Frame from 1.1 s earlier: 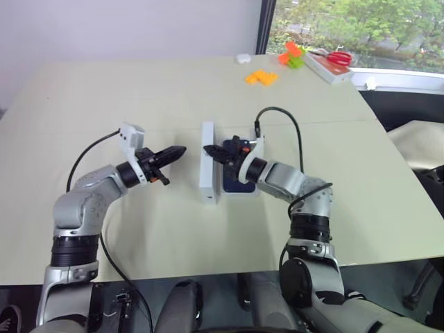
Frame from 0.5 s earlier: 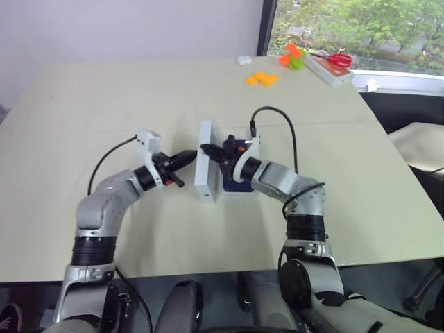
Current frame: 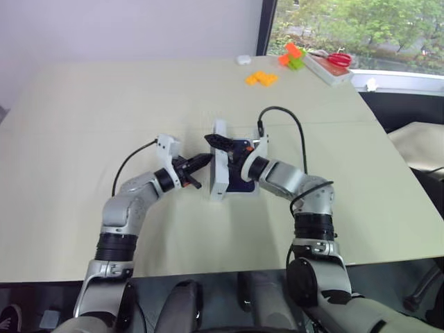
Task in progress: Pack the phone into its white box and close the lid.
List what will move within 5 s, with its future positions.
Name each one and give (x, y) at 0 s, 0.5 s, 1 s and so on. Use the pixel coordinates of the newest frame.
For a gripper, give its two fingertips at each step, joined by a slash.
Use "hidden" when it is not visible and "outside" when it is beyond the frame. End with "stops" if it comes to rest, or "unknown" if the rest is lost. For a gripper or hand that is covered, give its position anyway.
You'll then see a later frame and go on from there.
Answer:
white box lid with phone picture: (220, 160) (221, 160) (234, 166) (230, 169) (230, 169) (230, 169) (235, 169) (242, 167) (242, 166) stops
left gripper: (213, 155)/(211, 154) (215, 155)/(213, 154) (237, 146)/(234, 145) (211, 153)/(208, 151) (203, 166)/(201, 165) (207, 173)/(205, 171) (213, 169)/(212, 167) (221, 161)/(220, 160) (223, 156)/(221, 155) (223, 152)/(221, 151) (223, 148)/(221, 147)
right gripper: (205, 137)/(222, 149) (234, 131)/(241, 137) (260, 156)/(277, 149) (262, 149)/(277, 139) (259, 150)/(266, 144) (254, 159)/(259, 155) (256, 162)/(261, 160) (261, 163)/(266, 161) (261, 161)/(265, 159) (260, 158)/(264, 156) (259, 155)/(263, 153)

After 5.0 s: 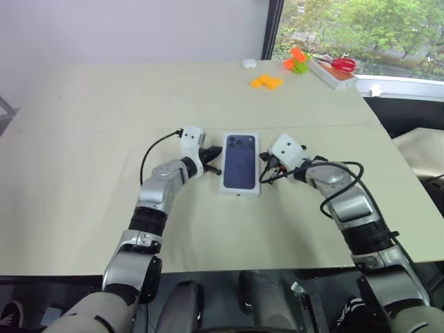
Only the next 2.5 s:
left gripper: (223, 148)/(221, 147) (225, 139)/(223, 138) (234, 142)/(232, 141) (228, 149)/(225, 147) (224, 164)/(217, 158) (215, 167)/(202, 155)
right gripper: (259, 155)/(263, 153) (262, 144)/(266, 142) (257, 149)/(261, 147) (258, 155)/(262, 152) (257, 167)/(262, 160) (259, 168)/(271, 152)

